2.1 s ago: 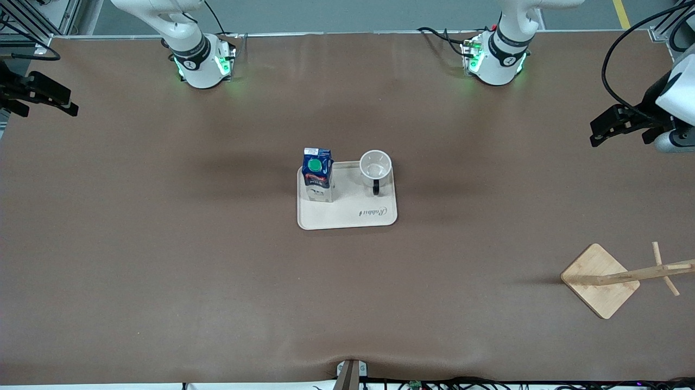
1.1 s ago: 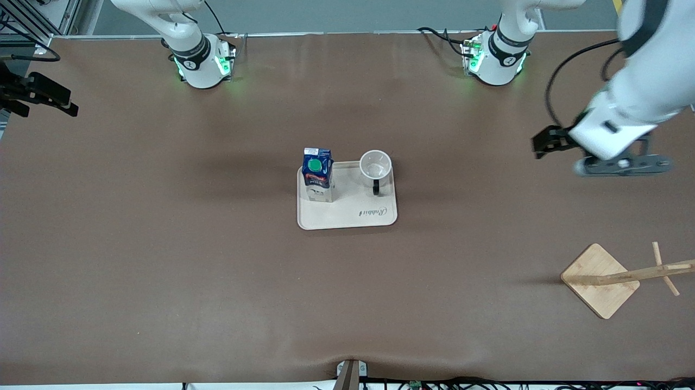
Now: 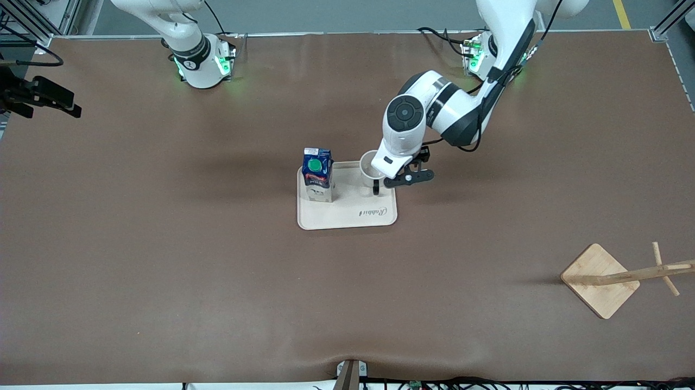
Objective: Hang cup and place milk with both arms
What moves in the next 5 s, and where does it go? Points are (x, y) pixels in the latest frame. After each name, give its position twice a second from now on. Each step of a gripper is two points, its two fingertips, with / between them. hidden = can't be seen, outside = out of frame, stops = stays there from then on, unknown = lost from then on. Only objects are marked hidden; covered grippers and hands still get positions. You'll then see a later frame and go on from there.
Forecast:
white smiley mug: (376, 171) (376, 171) (390, 179) (406, 189) (453, 199) (538, 212) (606, 224) (627, 235) (644, 244) stops
robot's left gripper: (390, 167)/(416, 162) (385, 168)/(399, 165) (385, 168)/(387, 168) (400, 176)/(402, 176) (476, 197)/(478, 197) (575, 213)/(578, 212) (646, 216)/(649, 215) (665, 227)/(667, 227) (666, 237)/(669, 236) stops
robot's right gripper: (34, 114)/(78, 113) (39, 114)/(83, 113) (43, 116)/(87, 114) (42, 116)/(86, 114) (42, 117)/(86, 115) (42, 117)/(86, 116) (44, 121)/(88, 120) (48, 122)/(91, 120) (45, 120)/(89, 118) (44, 119)/(87, 117) (32, 119)/(75, 114)

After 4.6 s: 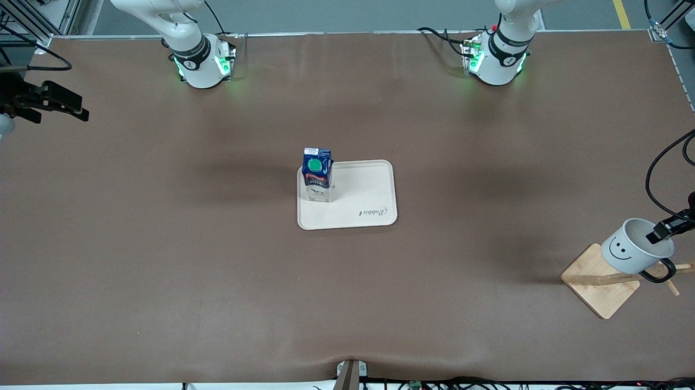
white smiley mug: (636, 248) (645, 249) (650, 267) (653, 277) (649, 265) (649, 265) (649, 265) (650, 267) stops
robot's left gripper: (658, 240)/(660, 239) (664, 239)/(668, 237) (656, 243)/(681, 235) (652, 211)/(692, 203) (654, 186)/outside (639, 163)/(689, 157) (604, 140)/(653, 137) (601, 125)/(650, 122) (600, 123)/(649, 120) (602, 129)/(651, 127) (600, 138)/(649, 136)
robot's right gripper: (42, 119)/(86, 117) (36, 119)/(79, 114) (48, 120)/(91, 114) (45, 119)/(89, 115) (41, 120)/(85, 116) (33, 127)/(75, 126) (85, 143)/(120, 143) (120, 137)/(156, 141) (170, 134)/(202, 146) (242, 146)/(274, 151) (280, 160)/(310, 163)

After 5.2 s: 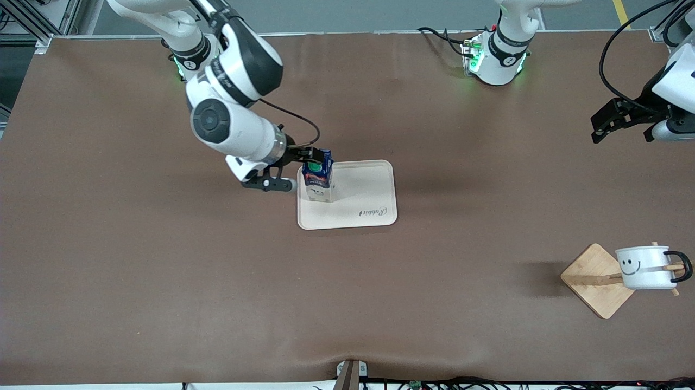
blue and white milk carton: (317, 175) (318, 175) (279, 177) (233, 180) (187, 182) (144, 195) (138, 195) (142, 191) (147, 185) stops
robot's left gripper: (600, 138)/(649, 136) (598, 135)/(647, 134) (594, 132)/(643, 130) (585, 130)/(633, 129) (587, 128)/(636, 128) (588, 127)/(637, 126) (586, 127)/(636, 126) (581, 126)/(630, 126) stops
robot's right gripper: (288, 158)/(319, 160) (305, 159)/(335, 161) (305, 163)/(328, 164) (284, 152)/(305, 156) (176, 170)/(197, 169) (115, 191)/(134, 187) (114, 188)/(133, 185) (119, 180)/(137, 179) (123, 178)/(139, 177) (119, 178)/(144, 175) (122, 180)/(146, 177)

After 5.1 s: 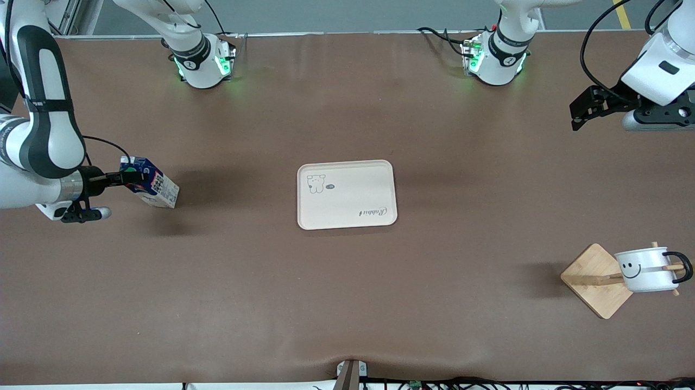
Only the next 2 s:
robot's left gripper: (579, 125)/(628, 125) (583, 124)/(632, 123) (586, 120)/(636, 118) stops
robot's right gripper: (122, 180)/(146, 176) (121, 178)/(146, 174) (109, 187)/(136, 180) (77, 212)/(110, 197) (36, 254)/(83, 233)

